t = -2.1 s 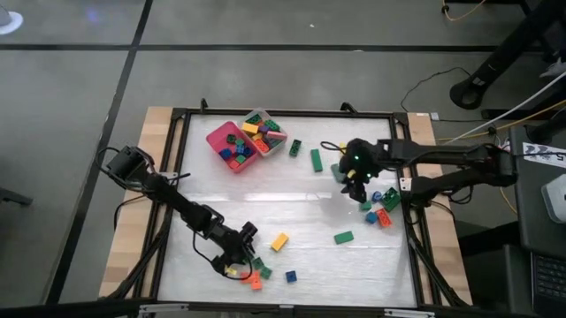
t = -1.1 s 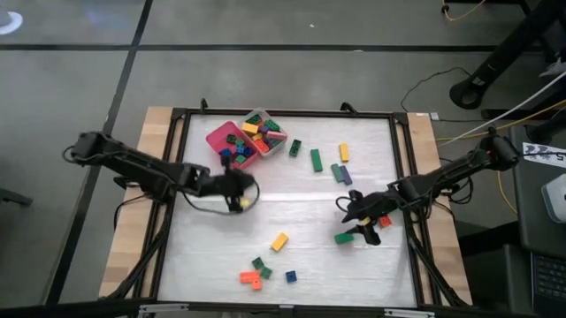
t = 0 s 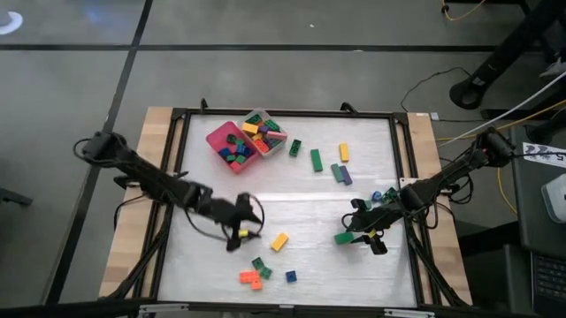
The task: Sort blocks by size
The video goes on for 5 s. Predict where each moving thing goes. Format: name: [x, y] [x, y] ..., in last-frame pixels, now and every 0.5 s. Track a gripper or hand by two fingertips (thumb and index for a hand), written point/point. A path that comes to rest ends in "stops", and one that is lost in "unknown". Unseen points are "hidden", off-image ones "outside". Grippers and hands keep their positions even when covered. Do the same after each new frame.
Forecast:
long yellow block: [279, 241] [279, 241] [279, 240] [279, 239] [280, 236] [281, 233] [282, 231] [279, 148] [261, 114] stops
robot's left gripper: [263, 223]/[261, 234] [274, 235]/[274, 247] [284, 234]/[286, 246] [281, 231]/[285, 242] [280, 231]/[285, 241] [280, 234]/[284, 245] [284, 228]/[286, 235] [277, 149]/[281, 155] [252, 112]/[257, 116] [255, 110]/[262, 116] [254, 108]/[262, 116]

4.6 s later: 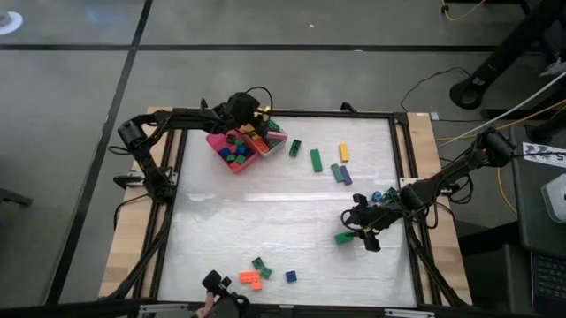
long green block: [344, 238] [343, 238] [342, 240] [339, 245] [339, 245] [338, 245] [330, 238] [308, 197] [283, 143] [262, 124] [260, 123]
robot's left gripper: [255, 109]/[262, 116] [254, 108]/[262, 116] [254, 109]/[262, 116] [254, 109]/[262, 116] [254, 109]/[262, 116] [254, 109]/[262, 116] [260, 105]/[267, 114] [260, 117]/[266, 128] [264, 155]/[267, 168] [259, 176]/[261, 189] [257, 184]/[258, 197]
robot's right gripper: [346, 236]/[344, 226] [347, 238]/[345, 227] [345, 243]/[343, 233] [342, 247]/[339, 237] [341, 251]/[338, 240] [340, 251]/[338, 241] [335, 243]/[334, 236] [304, 206]/[303, 198] [280, 138]/[281, 130] [260, 126]/[262, 119] [261, 125]/[265, 115]

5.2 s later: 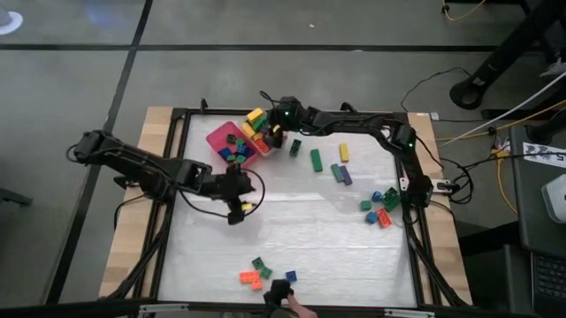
long orange block: [249, 276] [249, 276] [250, 276] [250, 275] [250, 275] [253, 270] [259, 189] hidden hidden hidden hidden
hand on the right: [286, 312]/[290, 296] [302, 316]/[309, 307] outside outside outside outside outside outside outside outside outside
robot's left gripper: [255, 190]/[257, 204] [254, 237]/[252, 251] [249, 268]/[246, 281] [248, 271]/[247, 284] [250, 267]/[248, 278] [252, 269]/[250, 277] [260, 191]/[261, 200] [248, 126]/[253, 131] [250, 127]/[257, 133] stops
robot's right gripper: [264, 127]/[268, 116] [291, 134]/[293, 122] [303, 159]/[305, 149] [300, 188]/[299, 177] [306, 223]/[301, 211] [318, 257]/[310, 245] [313, 265]/[307, 253] [306, 262]/[300, 249] [300, 266]/[295, 252] [298, 280]/[294, 266] [294, 284]/[289, 271]

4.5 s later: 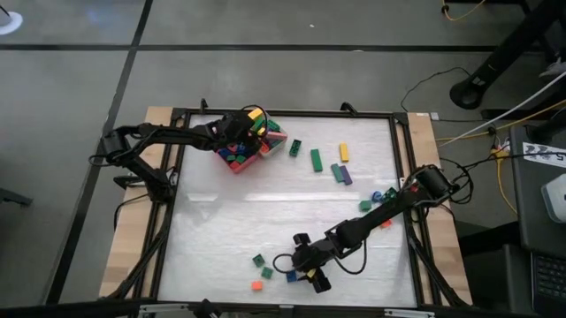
small blue block: [291, 276] [291, 276] [291, 276] [291, 276] [291, 276] [291, 275] [270, 223] [249, 172] [247, 155] stops
robot's left gripper: [249, 127]/[257, 135] [249, 127]/[257, 135] [249, 127]/[258, 135] [250, 128]/[259, 136] [250, 128]/[259, 136] [252, 127]/[260, 135] [253, 125]/[260, 135] [226, 148]/[232, 159] [230, 163]/[235, 174] [234, 168]/[238, 180] [250, 223]/[246, 237]
robot's right gripper: [298, 280]/[294, 266] [294, 284]/[289, 271] [291, 285]/[287, 272] [291, 285]/[287, 272] [294, 282]/[290, 269] [291, 278]/[289, 270] [278, 252]/[276, 244] [248, 179]/[248, 171] [246, 142]/[248, 132] [247, 141]/[249, 130] [283, 143]/[284, 132]

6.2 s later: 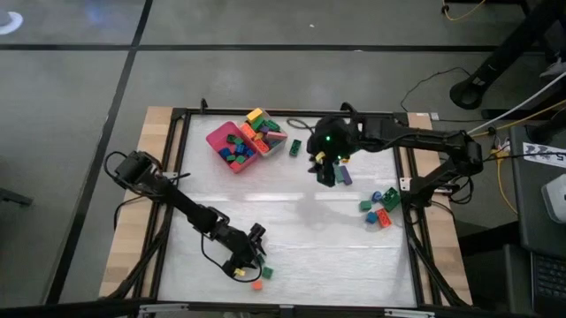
long purple block: [346, 175] hidden hidden hidden [346, 175] [346, 175] hidden hidden [308, 158] [298, 154] [281, 147]
robot's left gripper: [266, 256]/[257, 267] [267, 255]/[262, 262] [280, 220]/[278, 227] [249, 148]/[251, 155] [233, 136]/[237, 142] [230, 135]/[235, 141] [227, 133]/[235, 142] [227, 133]/[235, 142] [227, 133]/[236, 142] [231, 135]/[239, 145] [236, 137]/[245, 147]
robot's right gripper: [308, 171]/[310, 161] [332, 182]/[331, 171] [342, 172]/[343, 161] [341, 174]/[346, 166] [347, 176]/[354, 170] [347, 177]/[353, 172] [346, 182]/[353, 175] [346, 183]/[351, 178] [333, 175]/[336, 171] [289, 155]/[291, 150] [264, 145]/[266, 141]

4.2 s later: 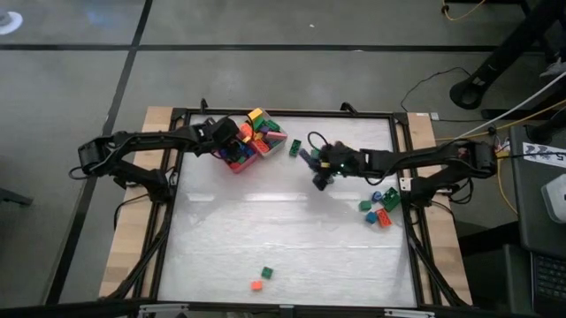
long purple block: [308, 158] [291, 151] [274, 144] [263, 140] stops
small orange block: [256, 285] [256, 285] [256, 285] [256, 285] [256, 285] [256, 285] [256, 285] [255, 285] [255, 284] [257, 279] [258, 252]
robot's left gripper: [228, 134]/[237, 143] [234, 135]/[243, 144] [238, 138]/[245, 148] [239, 141]/[247, 151] [254, 182]/[255, 194] [258, 244]/[253, 259] [261, 278]/[255, 294] [264, 277]/[260, 293] [261, 278]/[258, 293] [260, 277]/[259, 287] [261, 258]/[261, 262]
robot's right gripper: [311, 166]/[314, 162] [278, 147]/[281, 142] [263, 146]/[265, 141] [261, 147]/[267, 138] [279, 147]/[283, 135] [295, 154]/[299, 142] [304, 160]/[308, 148] [304, 160]/[309, 148] [305, 160]/[309, 148] [306, 162]/[311, 150] [312, 164]/[314, 152]

